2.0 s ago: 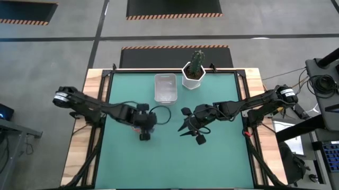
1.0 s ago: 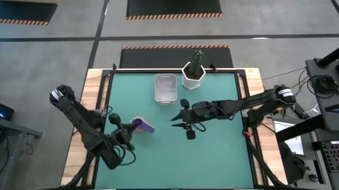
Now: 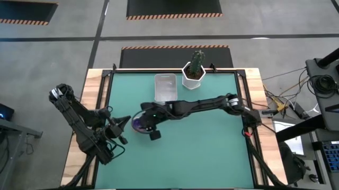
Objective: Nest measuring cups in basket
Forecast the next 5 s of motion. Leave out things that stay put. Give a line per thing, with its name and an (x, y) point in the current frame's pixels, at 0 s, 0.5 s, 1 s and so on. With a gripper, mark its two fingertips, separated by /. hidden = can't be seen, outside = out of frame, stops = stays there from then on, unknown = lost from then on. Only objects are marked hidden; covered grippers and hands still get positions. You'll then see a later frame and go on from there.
robot's right gripper: (139, 127)/(138, 124) (138, 133)/(135, 125) (140, 133)/(136, 124) (140, 132)/(137, 124) (139, 132)/(136, 124) (139, 130)/(137, 125) (139, 129)/(137, 125) (141, 125)/(140, 121) (144, 122)/(144, 119) (144, 123)/(144, 121) (140, 127)/(138, 120)

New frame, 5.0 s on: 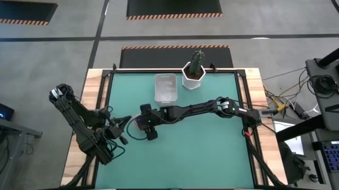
robot's left gripper: (131, 116)/(131, 116) (131, 116)/(131, 116) (131, 116)/(131, 116) (131, 116)/(131, 116) (131, 116)/(131, 116) (131, 116)/(131, 116) (131, 115)/(131, 115) (130, 116)/(130, 116) (126, 110)/(126, 110) stops
robot's right gripper: (140, 127)/(138, 120) (141, 130)/(138, 121) (140, 127)/(138, 121) (139, 126)/(138, 122) (139, 124)/(139, 121) (142, 123)/(141, 120) (142, 125)/(142, 122) (142, 125)/(141, 123) (152, 124)/(151, 122) (156, 123)/(156, 121) (159, 121)/(158, 119)

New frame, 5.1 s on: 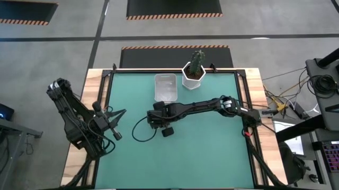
robot's left gripper: (126, 110)/(126, 110) (126, 110)/(126, 110) (126, 110)/(126, 110) (126, 110)/(126, 110) (126, 110)/(126, 110) (126, 110)/(126, 110) (126, 110)/(126, 110) (126, 110)/(126, 110) (126, 110)/(126, 110) (131, 119)/(131, 119) (156, 152)/(156, 152)
robot's right gripper: (159, 121)/(158, 119) (159, 120)/(158, 118) (159, 111)/(159, 109) (160, 86)/(161, 84) (159, 86)/(160, 84) (160, 87)/(160, 85) (159, 88)/(160, 85) (159, 91)/(160, 86) (159, 90)/(161, 84) (165, 114)/(165, 106) (188, 125)/(187, 117)

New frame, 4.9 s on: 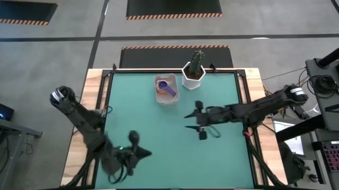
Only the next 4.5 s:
robot's left gripper: (151, 152)/(151, 152) (157, 125)/(157, 125) (140, 113)/(140, 113) (133, 112)/(133, 112) stops
robot's right gripper: (183, 126)/(183, 118) (203, 121)/(203, 113) (214, 117)/(214, 109) (216, 117)/(216, 109) (215, 119)/(215, 112) stops

